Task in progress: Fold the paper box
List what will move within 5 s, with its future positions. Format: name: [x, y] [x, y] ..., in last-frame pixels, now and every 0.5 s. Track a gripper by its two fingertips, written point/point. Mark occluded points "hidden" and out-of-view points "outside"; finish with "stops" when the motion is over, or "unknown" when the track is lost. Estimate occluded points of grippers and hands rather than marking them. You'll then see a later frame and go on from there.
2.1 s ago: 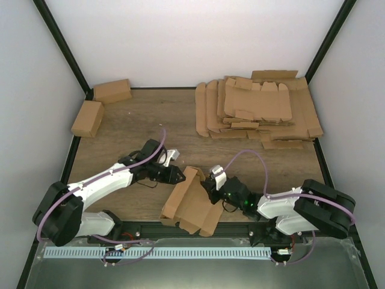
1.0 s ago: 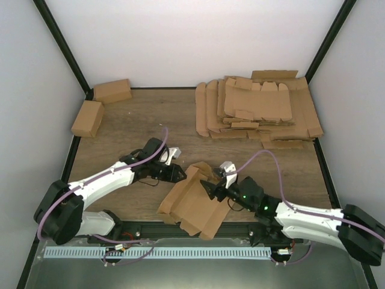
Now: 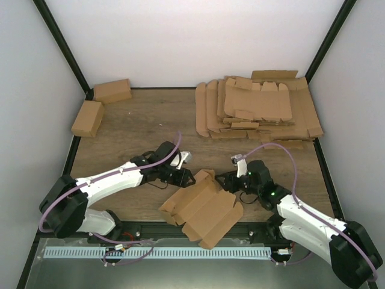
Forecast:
brown cardboard box: [202, 208] [204, 209] [206, 208] [209, 204] [211, 203] [211, 200] [205, 195] [200, 192] [199, 192] [200, 195] [200, 195]
robot's left gripper: [189, 180]/[195, 182] [191, 181]/[197, 182] [192, 180]/[198, 182] [193, 179]/[199, 181] [194, 179]/[200, 180] [196, 177]/[204, 179] [192, 172]/[203, 174] [180, 158]/[195, 160] [190, 155]/[202, 158] [205, 162]/[214, 166] [207, 163]/[216, 168]
robot's right gripper: [215, 177]/[222, 175] [213, 185]/[220, 182] [207, 188]/[216, 184] [207, 183]/[216, 177] [206, 182]/[215, 175] [206, 176]/[214, 172] [208, 174]/[214, 171] [209, 173]/[214, 171] [209, 172]/[215, 170] [209, 173]/[217, 170] [211, 173]/[218, 170]

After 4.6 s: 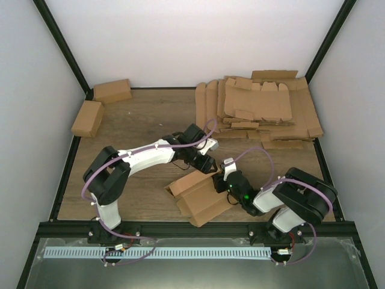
brown cardboard box: [200, 196] [199, 195] [198, 194] [197, 194] [197, 194] [195, 191] [194, 186] [202, 168] [204, 166] [205, 166] [202, 166]
robot's left gripper: [207, 164]/[216, 169] [208, 163]/[216, 169] [207, 163]/[215, 168] [204, 159]/[216, 165] [204, 159]/[215, 165] [190, 149]/[204, 155] [151, 143]/[169, 147] [138, 159]/[155, 160] [160, 184]/[171, 180] [178, 177]/[187, 177] [180, 174]/[180, 174]
robot's right gripper: [211, 172]/[219, 170] [211, 172]/[218, 169] [214, 166]/[215, 166] [209, 166]/[216, 163] [212, 171]/[219, 168] [210, 164]/[211, 164] [213, 159]/[214, 159] [225, 148]/[226, 149] [229, 151]/[229, 151] [229, 152]/[229, 153] [224, 153]/[230, 155]

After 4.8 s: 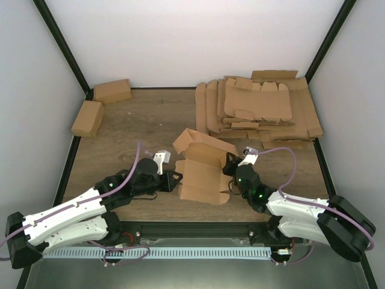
brown cardboard box: [205, 167] [196, 165] [190, 164] [191, 166] [192, 169] [192, 172] [191, 174] [192, 176] [193, 176] [193, 179] [194, 180]
robot's left gripper: [182, 176]/[182, 176] [177, 169]/[177, 169] [174, 169]/[174, 169] [176, 172]/[176, 172] [177, 174]/[177, 174] [177, 177]/[177, 177] [175, 179]/[175, 179] [176, 178]/[176, 178] [177, 174]/[178, 174] stops
robot's right gripper: [229, 153]/[229, 153] [213, 159]/[226, 162] [209, 174]/[226, 173] [209, 162]/[229, 161] [213, 157]/[234, 151] [213, 158]/[235, 151] [211, 158]/[229, 152] [210, 159]/[225, 151] [206, 165]/[221, 151] [206, 163]/[220, 149] [201, 162]/[210, 152]

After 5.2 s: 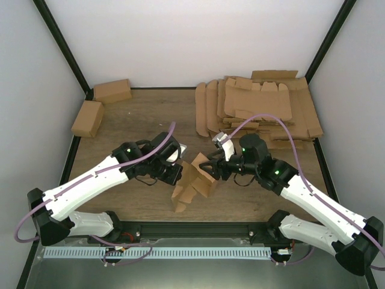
robot's right gripper: [200, 165]/[208, 157] [200, 169]/[207, 160] [198, 171]/[209, 160] [200, 164]/[209, 154] [201, 169]/[206, 163] [199, 176]/[206, 168] [197, 178]/[205, 167] [198, 178]/[209, 164] [200, 178]/[212, 160] stops

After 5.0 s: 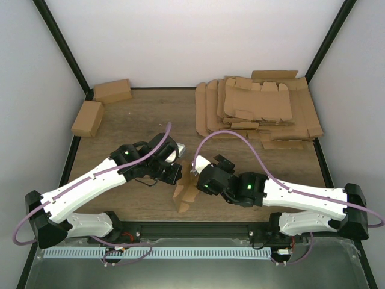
brown cardboard box: [192, 183] [192, 183] [192, 182] [192, 180] [192, 179] [188, 175] [184, 170] [182, 167] [182, 173] [183, 178] [185, 179]
robot's left gripper: [180, 176]/[180, 176] [180, 176]/[180, 176] [180, 176]/[180, 176] [182, 175]/[182, 175] [183, 176]/[183, 176] [177, 171]/[185, 174] [154, 152]/[174, 157] [137, 154]/[159, 155] [143, 173]/[164, 172] [150, 180]/[170, 179] [151, 182]/[170, 180]
robot's right gripper: [200, 177]/[214, 158] [201, 175]/[214, 157] [202, 175]/[213, 159] [201, 167]/[209, 156] [203, 164]/[208, 158] [206, 163]/[207, 162] [206, 162]/[207, 162] [203, 165]/[204, 165] [204, 183]/[205, 183] [202, 182]/[207, 181] [198, 179]/[206, 175]

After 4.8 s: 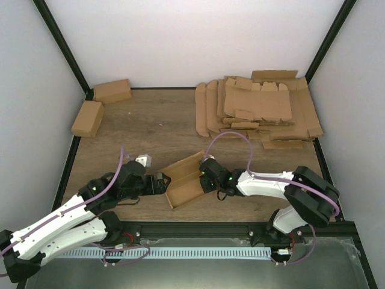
robot's left gripper: [150, 181]/[170, 180] [151, 181]/[171, 180] [150, 182]/[170, 181] [151, 182]/[170, 181] [151, 183]/[170, 181] [157, 187]/[169, 186] [160, 184]/[165, 183] [160, 181]/[164, 180] [163, 180]/[165, 180] [166, 180]/[166, 180] [164, 169]/[164, 169]
robot's right gripper: [201, 181]/[209, 178] [201, 179]/[208, 176] [205, 179]/[206, 178] [199, 180]/[208, 175] [190, 180]/[210, 171] [197, 169]/[216, 161] [196, 168]/[213, 156] [194, 164]/[203, 157] [199, 162]/[204, 159] [205, 162]/[206, 162] [206, 167]/[206, 167]

